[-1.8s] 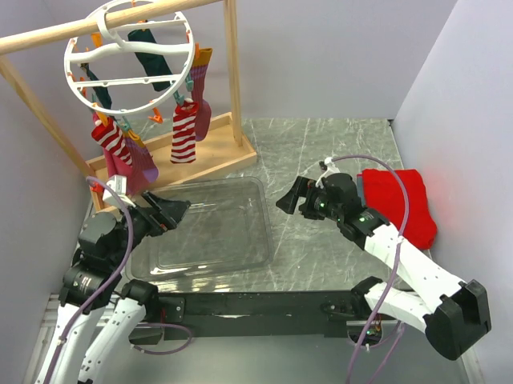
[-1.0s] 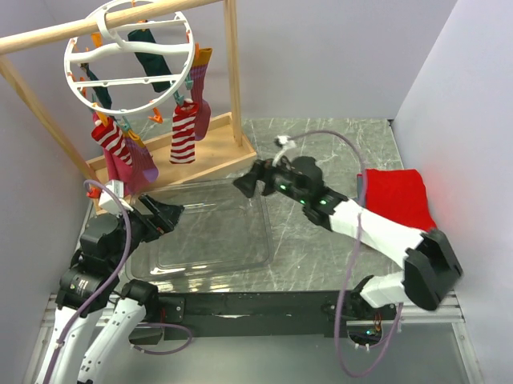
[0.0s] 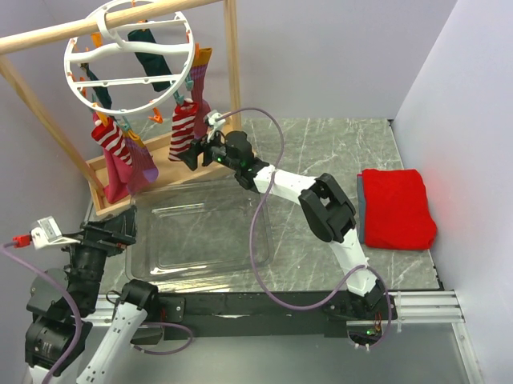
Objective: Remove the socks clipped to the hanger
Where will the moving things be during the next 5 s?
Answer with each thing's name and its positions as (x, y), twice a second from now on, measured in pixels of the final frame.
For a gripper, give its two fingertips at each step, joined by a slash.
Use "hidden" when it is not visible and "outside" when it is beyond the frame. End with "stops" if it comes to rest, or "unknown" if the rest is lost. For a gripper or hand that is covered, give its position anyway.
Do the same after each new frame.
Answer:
red and white striped sock: (183, 132) (177, 137) (188, 136) (191, 150) (192, 158) (191, 159) (190, 158) (190, 158) (193, 165) (209, 201) (222, 228)
purple sock with orange cuff: (200, 94) (200, 94) (200, 94) (201, 96) (203, 104) (203, 105) (203, 106) stops
robot's left gripper: (112, 215)/(133, 205) (129, 205)/(151, 195) (136, 205)/(157, 196) (151, 181)/(171, 174) (160, 158)/(178, 148) (154, 124)/(168, 112) (159, 117)/(169, 107) (162, 112)/(168, 103) (165, 106)/(169, 101) (166, 104)/(166, 103) (168, 121)/(177, 112)
robot's right gripper: (177, 156)/(193, 144) (179, 155)/(180, 155) (187, 164)/(187, 164) (202, 183)/(202, 183) (207, 194)/(207, 194) (208, 194)/(208, 194) (207, 193)/(207, 193) (207, 193)/(207, 193) (208, 193)/(208, 193) (214, 206)/(214, 206) (221, 221)/(221, 221)

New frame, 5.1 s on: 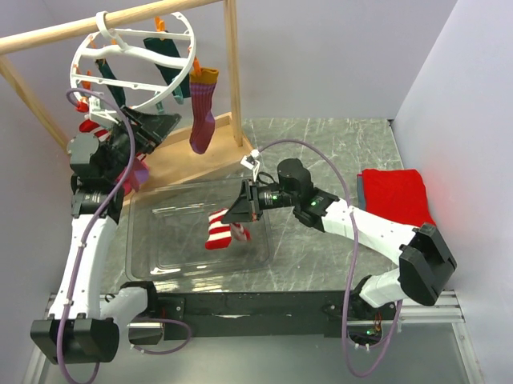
red and white striped sock: (224, 230) (220, 228) (232, 239) (215, 242) (196, 244) (180, 246) (179, 246) (172, 247) (200, 247) (206, 244) (210, 241)
robot's left gripper: (170, 124)/(179, 116) (171, 150)/(184, 153) (171, 180)/(187, 183) (171, 184)/(187, 187) (163, 182)/(182, 185) (145, 180)/(166, 176) (142, 180)/(164, 177) (141, 181)/(163, 178) (141, 182)/(163, 180) (124, 181)/(147, 172) (115, 164)/(138, 149)
robot's right gripper: (221, 220)/(221, 220) (223, 227)/(223, 227) (232, 235)/(232, 235) (202, 231)/(203, 231) (172, 240)/(185, 241) (188, 245)/(201, 238) (199, 255)/(208, 247) (185, 243)/(185, 243) (219, 232)/(219, 232) (237, 211)/(253, 195) (205, 204)/(224, 187)

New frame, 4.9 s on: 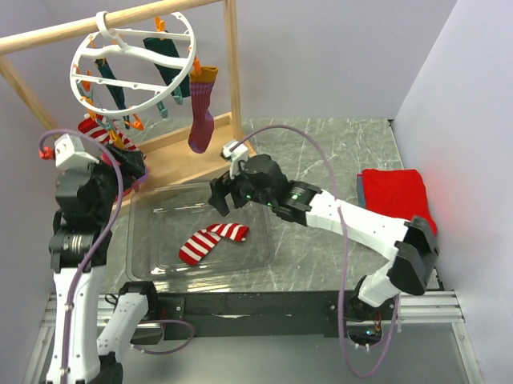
purple sock with orange cuff: (131, 161) (131, 161) (131, 161) (131, 161) (137, 162) (140, 164) (141, 165) (142, 167) (154, 173) (160, 203) (152, 230)
robot's left gripper: (117, 168)/(139, 153) (77, 151)/(102, 131) (70, 153)/(94, 133) (76, 154)/(100, 134) (86, 149)/(104, 132) (99, 143)/(118, 128) (102, 136)/(119, 121) (112, 126)/(118, 121) (113, 122)/(114, 121) stops
robot's right gripper: (209, 201)/(229, 184) (162, 187)/(179, 167) (124, 172)/(140, 153) (116, 153)/(127, 143) (127, 157)/(127, 157) (128, 153)/(128, 153) (131, 158)/(131, 158) (132, 160)/(132, 160) (146, 171)/(146, 171) (158, 189)/(158, 189) (145, 218)/(145, 218)

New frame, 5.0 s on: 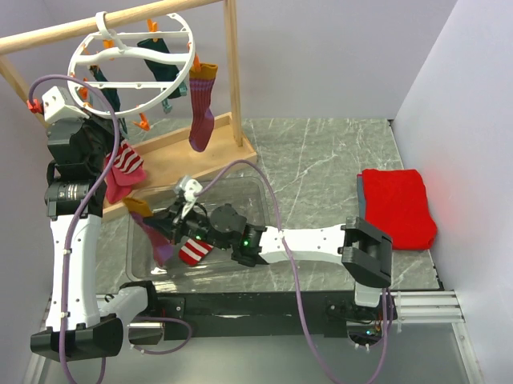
purple sock with orange cuff: (151, 230) (190, 250) (199, 253) (201, 251) stops
purple sock with orange cuff: (202, 106) (201, 102) (202, 103) (202, 105) (202, 105) (202, 103) (200, 103) (199, 106) (200, 116) (203, 132) (207, 150)
robot's left gripper: (113, 123)/(114, 122) (114, 124)/(115, 123) (109, 130)/(121, 122) (100, 146)/(124, 131) (98, 158)/(125, 145) (114, 161)/(140, 152) (113, 158)/(140, 151) (122, 157)/(147, 152) (153, 142)/(165, 139) (200, 140)/(213, 137) (185, 134)/(205, 128)
robot's right gripper: (145, 218)/(145, 218) (202, 227)/(202, 227) (215, 227)/(225, 221) (231, 223)/(254, 210) (236, 202)/(259, 189) (204, 139)/(226, 128) (192, 134)/(211, 124) (196, 122)/(196, 122) (205, 139)/(205, 139) (207, 160)/(207, 160) (212, 188)/(212, 188)

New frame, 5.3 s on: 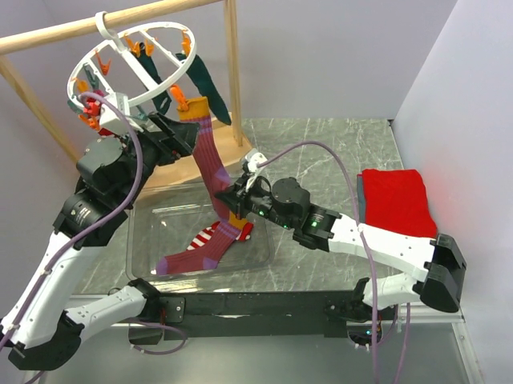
purple sock with orange cuff: (209, 158) (213, 162) (214, 168) (215, 170) (213, 170) (212, 170) (215, 181) (223, 200) (236, 232) (231, 228) (226, 213)
robot's left gripper: (172, 132)/(197, 124) (166, 119)/(189, 106) (172, 124)/(189, 110) (167, 113)/(179, 101) (169, 107)/(177, 97) (165, 105)/(170, 96) (165, 102)/(168, 96) (164, 97)/(166, 94) (171, 102)/(176, 95) (179, 120)/(189, 110) (183, 140)/(193, 138)
robot's right gripper: (215, 193)/(215, 193) (222, 198)/(222, 198) (228, 199)/(228, 199) (227, 210)/(227, 210) (228, 210)/(228, 210) (228, 211)/(228, 211) (228, 212)/(228, 212) (229, 214)/(229, 214) (231, 220)/(231, 220) (227, 216)/(227, 216) (225, 194)/(225, 194)

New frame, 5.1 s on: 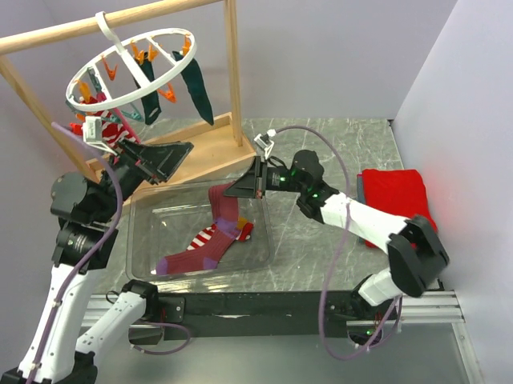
purple sock with orange cuff: (224, 210) (230, 210) (216, 220) (187, 233) (184, 232) (210, 238) stops
robot's left gripper: (181, 143)/(191, 142) (183, 150)/(194, 151) (184, 156)/(196, 157) (182, 159)/(195, 160) (182, 159)/(195, 160) (184, 160)/(197, 161) (170, 163)/(188, 162) (167, 183)/(186, 179) (129, 195)/(151, 185) (98, 201)/(123, 184) (101, 197)/(127, 181)
robot's right gripper: (223, 192)/(223, 192) (230, 192)/(230, 192) (199, 209)/(199, 209) (182, 217)/(183, 218) (170, 224)/(170, 224) (224, 239)/(228, 237) (231, 220)/(249, 209) (237, 204)/(258, 191) (209, 139)/(230, 128) (198, 134)/(219, 126) (205, 120)/(205, 120)

